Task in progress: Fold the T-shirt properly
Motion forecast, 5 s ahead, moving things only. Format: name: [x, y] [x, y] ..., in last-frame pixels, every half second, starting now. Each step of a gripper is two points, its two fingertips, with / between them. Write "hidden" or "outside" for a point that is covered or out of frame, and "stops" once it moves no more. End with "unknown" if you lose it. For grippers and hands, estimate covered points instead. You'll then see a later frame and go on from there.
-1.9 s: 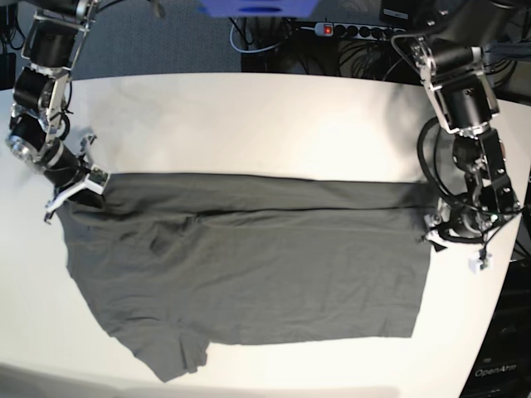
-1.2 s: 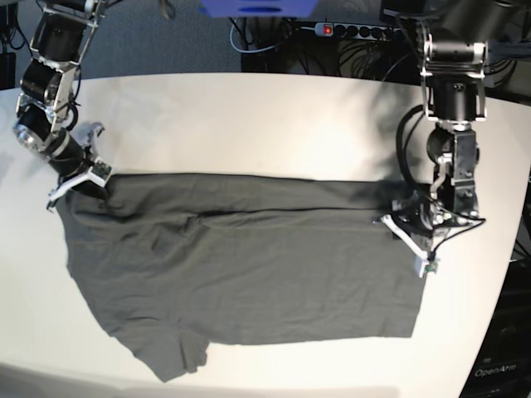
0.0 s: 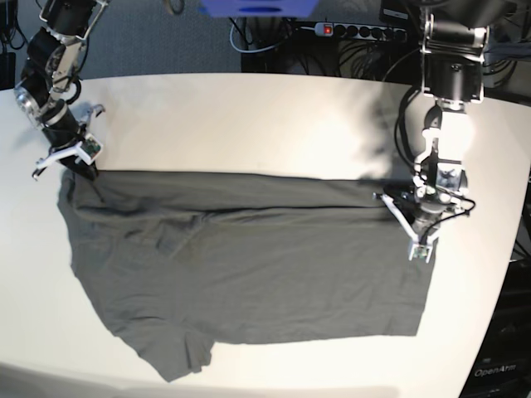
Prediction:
left gripper: [91, 180]/[95, 176] [89, 162]/[94, 158] [86, 193]/[91, 189] [90, 243]/[96, 240] [60, 236]/[68, 235] [41, 229]/[54, 231] [61, 228]/[85, 228] [93, 224]/[121, 217] [114, 217]/[136, 208] [125, 209]/[133, 205] [121, 193]/[128, 190]
right gripper: [402, 218]/[398, 210] [405, 215]/[402, 208] [407, 213]/[404, 207] [407, 213]/[404, 207] [407, 213]/[404, 207] [407, 213]/[404, 207] [407, 213]/[404, 207] [407, 213]/[404, 207] [407, 213]/[404, 207] [407, 213]/[404, 207] [407, 206]/[405, 200]

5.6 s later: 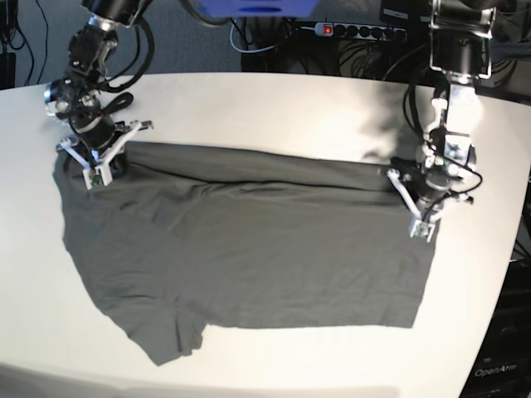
dark grey T-shirt: [237, 241] [240, 224] [244, 209] [246, 201] [253, 190] [251, 185] stops
left gripper: [116, 175]/[122, 172] [117, 155]/[124, 152] [119, 135]/[126, 132] [123, 123]/[129, 119] [123, 119]/[129, 116] [122, 107]/[128, 104] [115, 107]/[122, 104] [103, 120]/[110, 117] [93, 138]/[102, 135] [86, 186]/[102, 183] [95, 255]/[122, 250]
right gripper: [408, 198]/[406, 192] [412, 174]/[410, 169] [420, 160]/[417, 154] [423, 156]/[421, 150] [426, 137]/[424, 131] [426, 137]/[424, 131] [427, 138]/[424, 132] [430, 146]/[425, 138] [440, 174]/[431, 158] [456, 209]/[448, 190] [461, 246]/[456, 225]

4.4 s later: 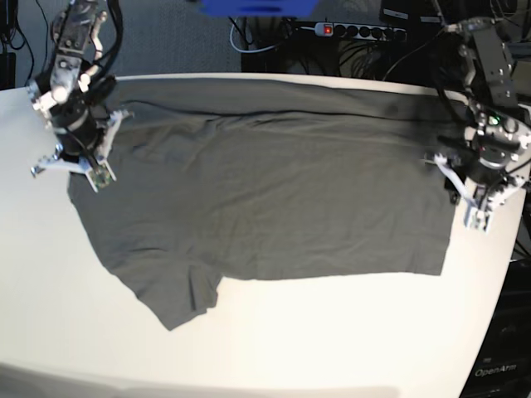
left gripper: [85, 172]/[98, 170] [93, 241]/[118, 236] [97, 262]/[127, 255] [97, 252]/[127, 245] [97, 242]/[128, 235] [98, 236]/[129, 229] [98, 233]/[129, 226] [97, 232]/[129, 224] [98, 226]/[130, 219] stops
right gripper: [455, 201]/[446, 182] [460, 239]/[454, 218] [462, 261]/[458, 238] [452, 272]/[448, 249] [441, 283]/[438, 261] [435, 278]/[430, 256] [432, 270]/[425, 247] [429, 272]/[422, 249] [432, 271]/[425, 247] [426, 271]/[419, 250] [423, 270]/[418, 250]

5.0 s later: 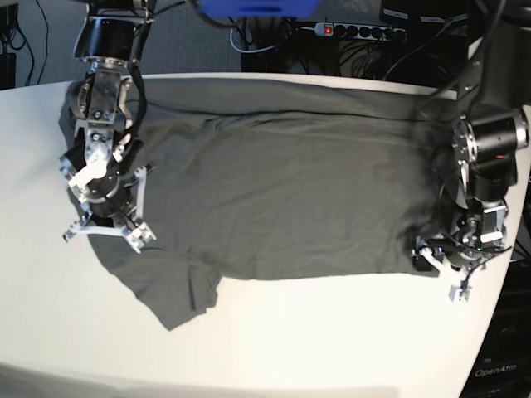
left gripper: [99, 226]/[130, 219] [99, 226]/[130, 219] [104, 228]/[135, 220] [104, 228]/[135, 220] [112, 229]/[143, 219] [134, 255]/[161, 240] [145, 287]/[169, 268] [147, 311]/[170, 288] [137, 310]/[158, 285] [128, 298]/[148, 268] [126, 302]/[153, 264]
right gripper: [423, 270]/[418, 250] [444, 265]/[436, 245] [422, 272]/[417, 251] [428, 273]/[423, 263] [433, 272]/[428, 265] [431, 270]/[426, 263] [430, 266]/[425, 258] stops

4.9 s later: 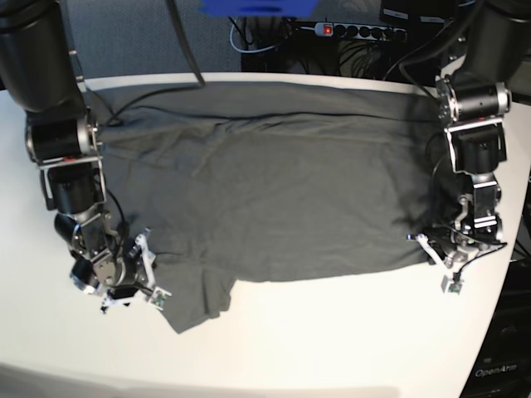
left gripper: [126, 302]/[153, 264] [126, 302]/[153, 264] [130, 304]/[147, 269] [132, 315]/[146, 280] [131, 325]/[144, 290] [121, 329]/[137, 295] [115, 327]/[133, 294] [122, 317]/[140, 284] [108, 327]/[138, 299] [98, 329]/[136, 302] [101, 309]/[135, 289]

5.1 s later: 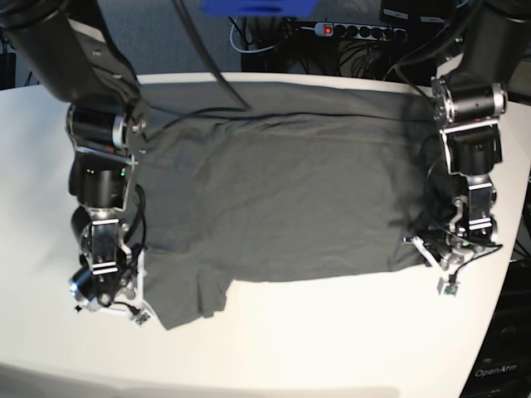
left gripper: [102, 304]/[134, 287] [88, 318]/[124, 298] [106, 317]/[140, 296] [125, 314]/[157, 292] [141, 304]/[175, 282] [152, 299]/[192, 272] [146, 298]/[182, 272] [141, 290]/[180, 269] stops

